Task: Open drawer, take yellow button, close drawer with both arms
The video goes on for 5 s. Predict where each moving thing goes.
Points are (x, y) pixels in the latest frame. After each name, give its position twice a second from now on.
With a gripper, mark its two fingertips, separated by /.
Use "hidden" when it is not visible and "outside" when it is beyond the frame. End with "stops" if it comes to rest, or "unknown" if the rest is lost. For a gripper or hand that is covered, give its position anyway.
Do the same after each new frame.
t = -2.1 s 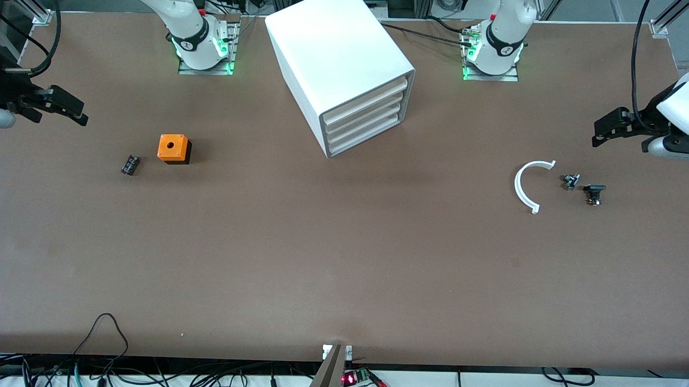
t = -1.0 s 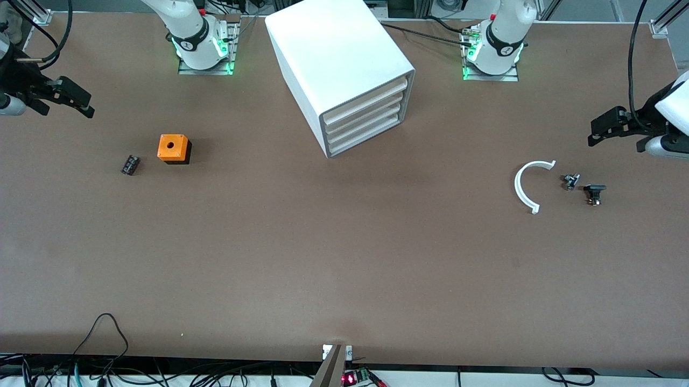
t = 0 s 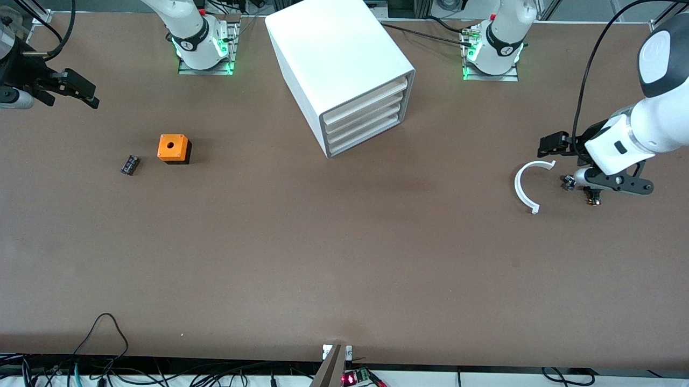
white drawer: (350, 66) (350, 66) (350, 66) (350, 66) (350, 66) (356, 77) (379, 122) (382, 126) stops
left gripper: (97, 109)/(99, 101) (97, 109)/(99, 101) (98, 108)/(100, 101) (100, 108)/(102, 100) (99, 108)/(101, 100) (99, 108)/(101, 101) (101, 118)/(104, 111) (112, 136)/(115, 128) (158, 144)/(160, 136) stops
right gripper: (538, 149)/(538, 157) (493, 150)/(493, 155) (431, 118)/(430, 123) (390, 90)/(389, 94) (386, 86)/(384, 90) (391, 97)/(389, 102) (416, 134)/(415, 139) (418, 146)/(418, 152) (438, 174)/(439, 179) (502, 168)/(502, 175) (564, 136)/(565, 145)

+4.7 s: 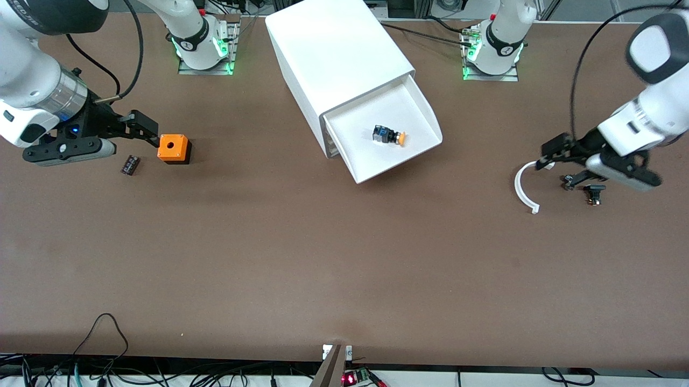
left gripper: (158, 147)/(159, 139) (164, 142)/(165, 133) (228, 151)/(232, 143) (292, 159)/(298, 153) (347, 163)/(355, 154) (370, 159)/(378, 143) (377, 154)/(383, 137) (383, 147)/(388, 131) (385, 143)/(389, 130) (388, 141)/(391, 129) (391, 139)/(394, 127)
right gripper: (537, 161)/(537, 169) (580, 122)/(581, 130) (578, 126)/(579, 134) (575, 130)/(577, 138) (573, 133)/(575, 141) (575, 135)/(577, 144) stops

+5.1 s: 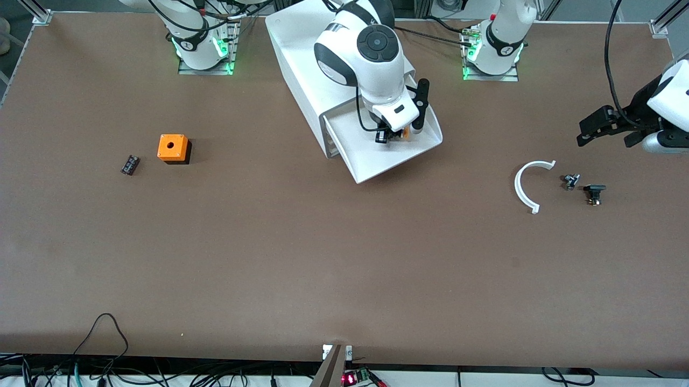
white drawer: (382, 127) (382, 127) (382, 127) (382, 127) (382, 127) (382, 127) (382, 127) (376, 115) (359, 83) (352, 69) (350, 66)
yellow push button: (395, 132) (384, 139) (326, 173) (287, 196) hidden hidden (163, 190) stops
left gripper: (392, 139)/(395, 127) (381, 144)/(385, 133) (321, 175)/(329, 168) (262, 198)/(271, 192) (204, 204)/(208, 195) (167, 202)/(169, 191) (159, 192)/(167, 186) (160, 186)/(172, 184) (165, 189)/(173, 180) (165, 178)/(169, 168) (136, 171)/(139, 162)
right gripper: (577, 138)/(579, 146) (579, 139)/(582, 148) (580, 142)/(582, 150) (572, 146)/(574, 154) (549, 154)/(551, 163) (484, 170)/(488, 179) (410, 176)/(416, 184) (381, 160)/(388, 167) (362, 136)/(369, 142) (352, 121)/(359, 128) (360, 128)/(367, 134)

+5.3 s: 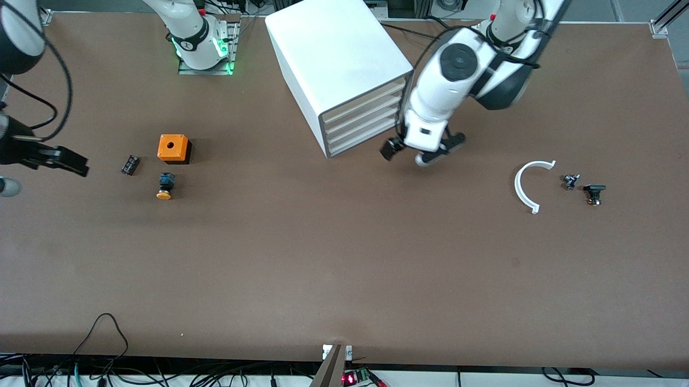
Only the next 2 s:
left gripper: (86, 176)/(88, 169) (64, 172)/(67, 165) (55, 160)/(58, 152) (62, 139)/(64, 132) (67, 129)/(70, 121)
right gripper: (382, 154)/(389, 160) (474, 161)/(478, 169) (539, 155)/(541, 163) (564, 137)/(566, 144) (563, 133)/(565, 141)

